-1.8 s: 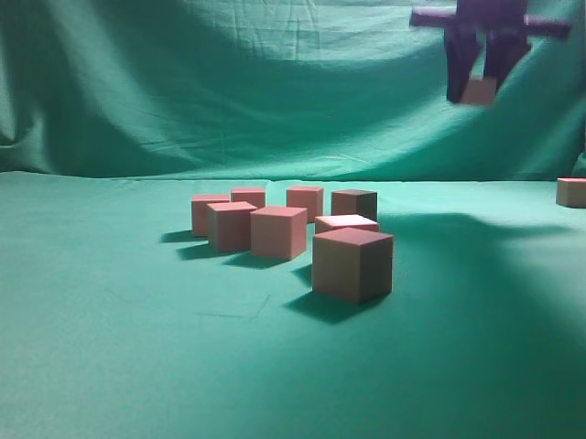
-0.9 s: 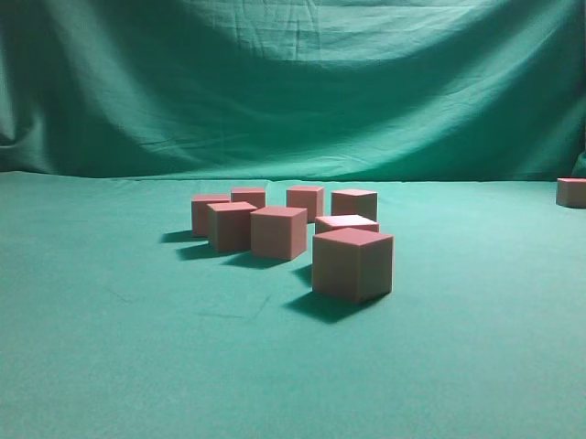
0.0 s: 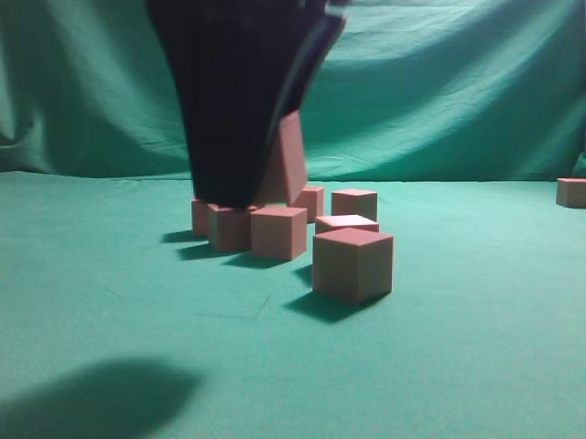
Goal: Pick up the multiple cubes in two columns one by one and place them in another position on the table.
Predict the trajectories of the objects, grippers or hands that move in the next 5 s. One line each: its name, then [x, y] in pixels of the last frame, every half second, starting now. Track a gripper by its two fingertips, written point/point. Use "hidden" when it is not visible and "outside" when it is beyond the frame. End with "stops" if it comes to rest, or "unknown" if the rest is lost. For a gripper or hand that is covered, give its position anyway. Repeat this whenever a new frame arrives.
pink cube: [266, 160] [241, 242] [233, 265] [233, 267] [233, 272] [233, 278] stops
black robot gripper: [224, 202]/[264, 181] [198, 280]/[239, 259] [193, 303]/[233, 280] [192, 305]/[233, 282] [193, 308]/[233, 285] [194, 312]/[234, 289] outside outside outside [578, 95]/[584, 93] [541, 163]/[584, 161]

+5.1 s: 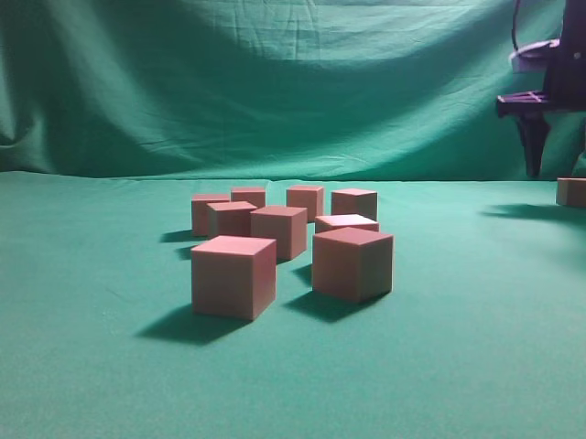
pink cube: [572, 192] [569, 191] [555, 156] [435, 10] [184, 15] [52, 105] [115, 206] [131, 230] [136, 253] [141, 256] [146, 264]
black robot gripper: [534, 176]/[584, 174] [539, 200]/[584, 197] [536, 164]/[572, 164] [419, 11]/[453, 12] [161, 6]/[220, 23] [12, 116]/[102, 130] [85, 228]/[160, 217] [103, 255]/[174, 238] [106, 280]/[178, 260] [111, 283]/[183, 264] [117, 292]/[189, 271]

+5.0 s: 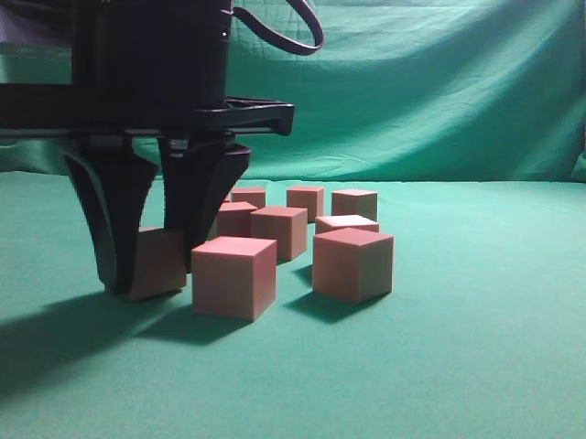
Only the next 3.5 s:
black robot gripper: [117, 292]/[189, 271] [64, 318]/[211, 265] outside outside outside outside outside outside

